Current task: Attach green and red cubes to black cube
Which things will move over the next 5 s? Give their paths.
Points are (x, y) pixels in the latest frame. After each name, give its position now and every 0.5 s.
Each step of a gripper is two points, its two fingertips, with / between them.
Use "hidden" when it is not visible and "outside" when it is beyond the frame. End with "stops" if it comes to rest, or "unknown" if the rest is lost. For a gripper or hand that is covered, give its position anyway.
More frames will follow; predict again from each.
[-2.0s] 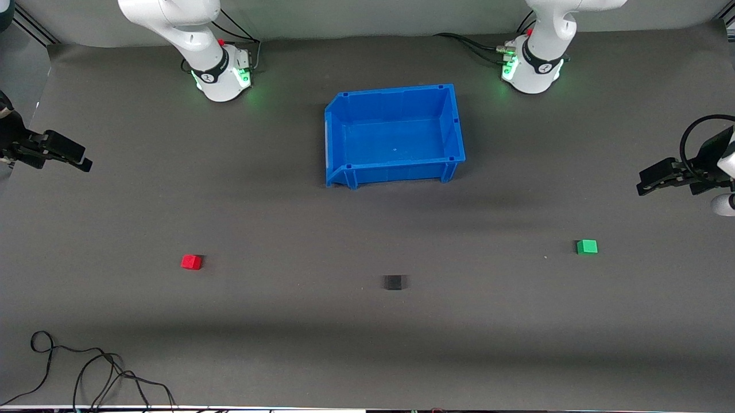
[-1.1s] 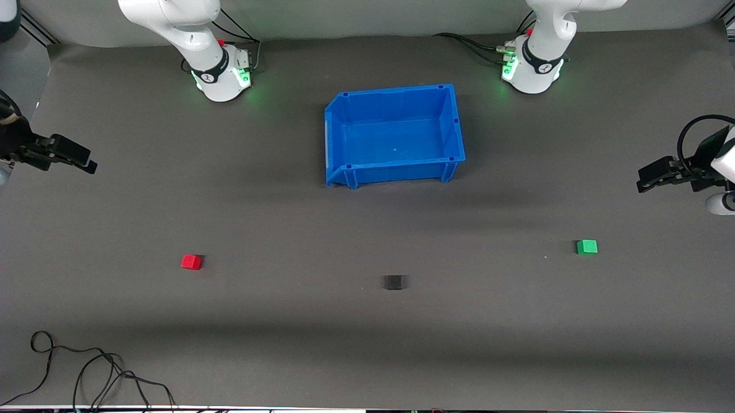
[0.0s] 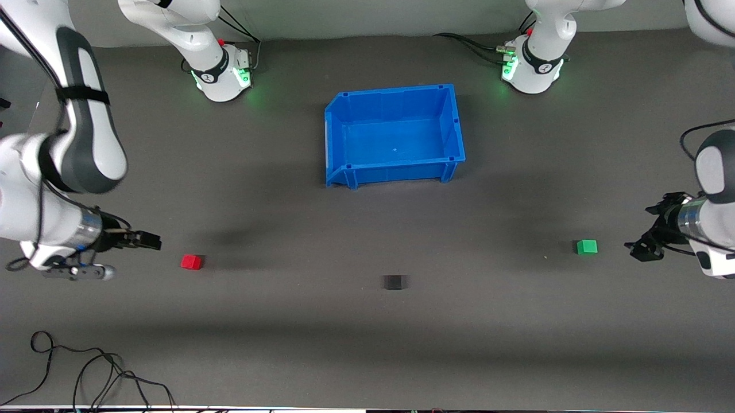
red cube: (192, 262) (192, 262) (192, 262) (192, 262) (192, 262) (192, 262) (192, 262) (192, 262) (212, 267) (257, 276) (300, 280)
green cube: (587, 247) (587, 247) (587, 247) (587, 247) (587, 247) (586, 251) (579, 259) (516, 270) (488, 277) (463, 284) (436, 284)
robot's left gripper: (630, 244)/(650, 212) (595, 255)/(600, 223) (597, 256)/(597, 226) (609, 263)/(605, 234) (593, 264)/(590, 236) (589, 259)/(588, 246) (583, 267)/(582, 253) (519, 279)/(516, 264) (501, 284)/(497, 270) (478, 295)/(474, 281) (437, 288)/(434, 275)
robot's right gripper: (123, 244)/(157, 245) (151, 258)/(182, 259) (161, 272)/(191, 274) (173, 271)/(201, 274) (179, 267)/(206, 270) (181, 265)/(203, 268) (179, 267)/(202, 270) (184, 268)/(198, 270) (200, 272)/(209, 276) (254, 277)/(259, 287) (294, 280)/(295, 293)

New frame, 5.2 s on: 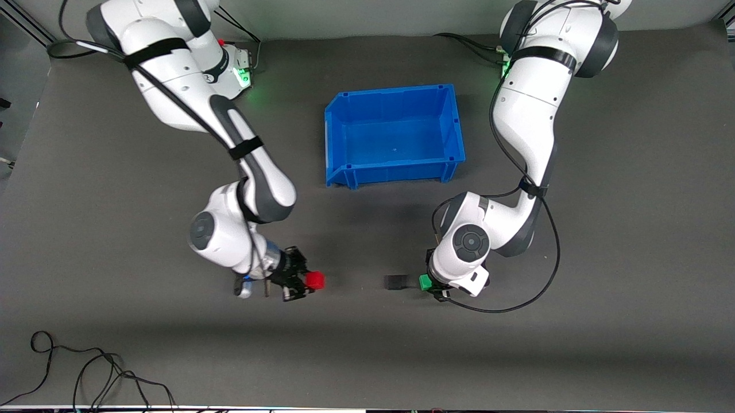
red cube: (315, 280) (361, 274) (372, 279) (375, 281) (376, 282) (378, 283) (379, 285) (383, 284) (388, 283) stops
green cube: (426, 282) (419, 279) stops
robot's left gripper: (432, 288)/(429, 275) (425, 286)/(422, 273) (418, 286)/(415, 273) (415, 287)/(412, 274) (417, 295)/(411, 266) (419, 300)/(413, 269) (456, 303)/(455, 269) (502, 292)/(508, 257) (514, 287)/(522, 252) (573, 267)/(592, 233) (623, 217)/(657, 194)
robot's right gripper: (311, 278)/(311, 291) (357, 271)/(356, 284) (367, 277)/(365, 290) (380, 271)/(378, 283) (381, 269)/(379, 282) (377, 277)/(375, 289) (375, 285)/(372, 297) (381, 281)/(379, 294) (383, 272)/(379, 298) (366, 274)/(365, 305) (281, 250)/(298, 283)

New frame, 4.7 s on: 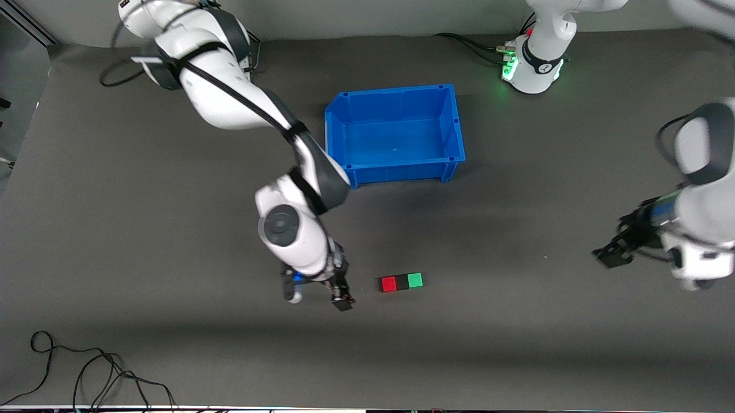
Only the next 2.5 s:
robot's left gripper: (600, 253)/(625, 222) (629, 200)/(669, 184) (646, 184)/(696, 175) (638, 169)/(685, 166) (635, 172)/(682, 170) (630, 163)/(680, 163)
robot's right gripper: (344, 268)/(350, 301) (233, 232)/(257, 262) (108, 193)/(144, 210) (73, 187)/(114, 196) (72, 188)/(112, 197) (55, 181)/(96, 185)

